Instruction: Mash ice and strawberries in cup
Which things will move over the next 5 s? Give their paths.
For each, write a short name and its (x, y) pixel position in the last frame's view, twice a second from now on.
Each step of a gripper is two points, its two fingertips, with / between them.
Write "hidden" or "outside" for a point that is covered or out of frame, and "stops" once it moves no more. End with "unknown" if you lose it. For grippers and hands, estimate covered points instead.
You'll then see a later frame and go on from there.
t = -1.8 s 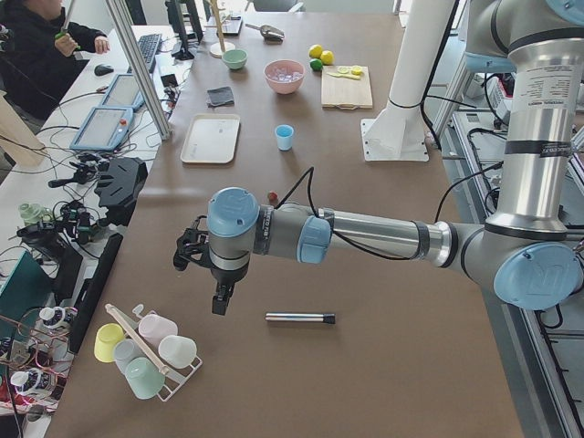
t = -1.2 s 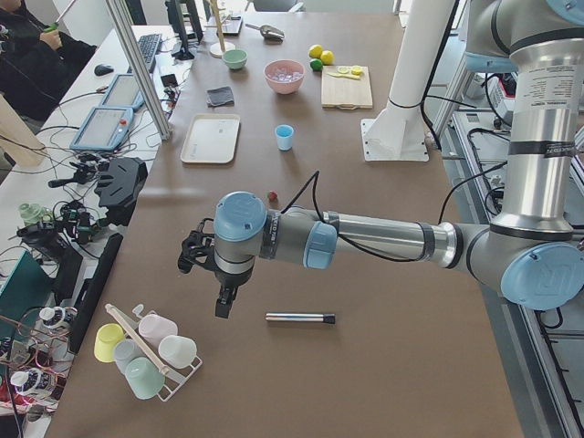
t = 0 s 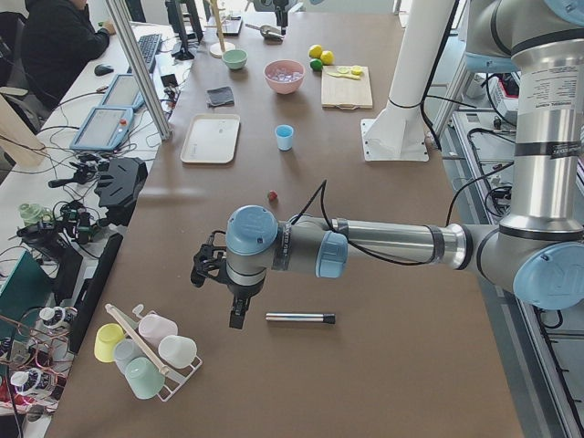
clear ice cube: (297, 75) (297, 75) (297, 75) (297, 75) (297, 75) (297, 75) (297, 75) (291, 82) (285, 89) (280, 100) (279, 119)
robot's right gripper: (283, 36)/(278, 28) (286, 60)/(283, 50) (291, 72)/(289, 62) (293, 75)/(291, 66) (294, 77)/(292, 69) (295, 78)/(294, 72) (295, 78)/(294, 74) (291, 76)/(290, 73) (281, 78)/(281, 75) (279, 102)/(280, 100) (278, 123)/(279, 121)

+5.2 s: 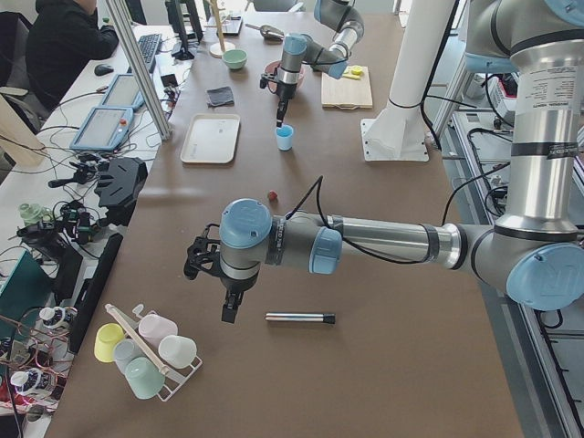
clear ice cube: hidden hidden hidden hidden (287, 73) (287, 73) (287, 73) (286, 73) (284, 71) (280, 75) (283, 96)
robot's right gripper: (278, 128)/(278, 126) (281, 129)/(282, 123) (290, 107)/(291, 95) (287, 84)/(286, 72) (285, 76)/(283, 62) (284, 75)/(283, 62) (284, 74)/(283, 66) (285, 75)/(284, 68) (283, 72)/(282, 68) (276, 73)/(276, 70) (283, 95)/(283, 92)

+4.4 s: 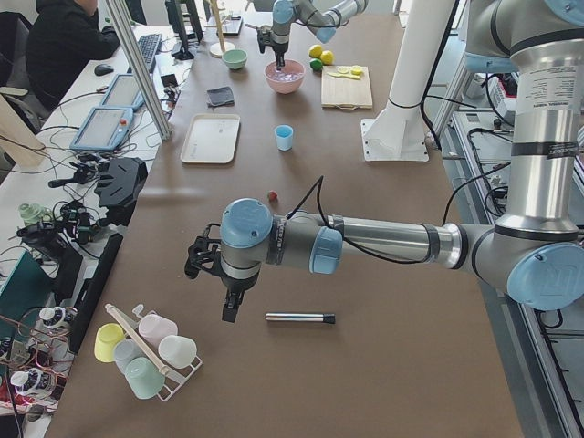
clear ice cube: (279, 69) (282, 90) (285, 111) (287, 127) hidden hidden hidden hidden hidden hidden hidden
robot's right gripper: (278, 71)/(277, 68) (280, 88)/(280, 85) (284, 115)/(285, 112) (286, 128)/(287, 126) (286, 129)/(287, 127) (283, 119)/(285, 109) (288, 87)/(288, 75) (289, 76)/(288, 63) (286, 75)/(287, 64) (288, 78)/(288, 68) (290, 80)/(289, 71)

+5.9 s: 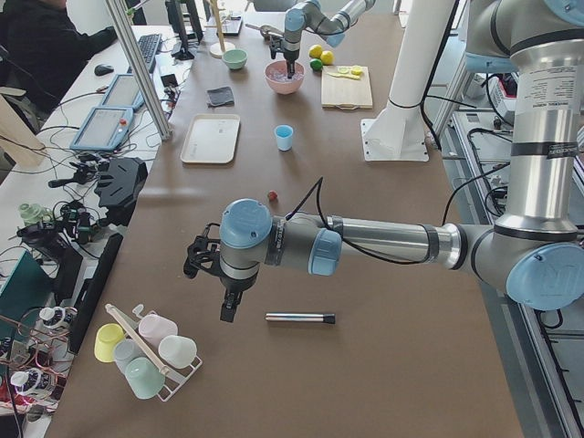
clear ice cube: (290, 78) (289, 88) (289, 98) (287, 114) (286, 127) (285, 129) hidden hidden hidden hidden hidden
robot's left gripper: (230, 314)/(241, 280) (230, 315)/(241, 281) (230, 315)/(241, 281) (230, 315)/(241, 281) (230, 317)/(241, 282) (230, 317)/(241, 282) (226, 309)/(236, 275) (220, 269)/(229, 240) (223, 218)/(231, 196) (238, 199)/(244, 179) (254, 189)/(260, 170)
robot's right gripper: (288, 79)/(288, 75) (281, 73)/(281, 69) (283, 94)/(284, 91) (285, 121)/(285, 118) (285, 128)/(285, 126) (283, 128)/(284, 125) (285, 123)/(286, 113) (275, 85)/(275, 77) (266, 41)/(266, 34) outside outside

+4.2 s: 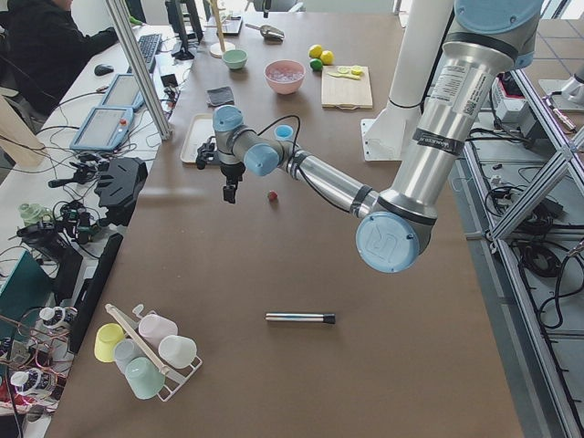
robot's left gripper: (232, 203)/(239, 183) (245, 194)/(251, 175) (256, 192)/(262, 173) (259, 197)/(265, 179) (263, 198)/(268, 181) (266, 201)/(272, 183) (269, 202)/(274, 186) (272, 200)/(275, 194) (267, 173)/(269, 167) (275, 138)/(276, 132) (284, 132)/(284, 126)
robot's right gripper: (265, 19)/(263, 13) outside outside outside stops

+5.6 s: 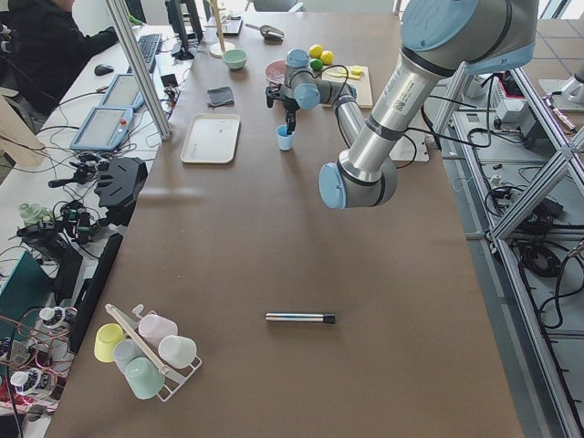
steel muddler with black tip: (300, 318) (300, 318) (300, 318) (300, 318) (300, 318) (300, 318) (300, 318) (288, 299) (276, 279) (263, 233) (250, 162)
robot's left gripper: (288, 134)/(287, 123) (278, 154)/(278, 138) (259, 223)/(262, 203) (259, 301)/(265, 276) (279, 325)/(281, 297) (286, 334)/(288, 305) (289, 331)/(292, 304) (290, 324)/(292, 312) (281, 304)/(283, 296) (225, 229)/(229, 223) (209, 146)/(212, 141)

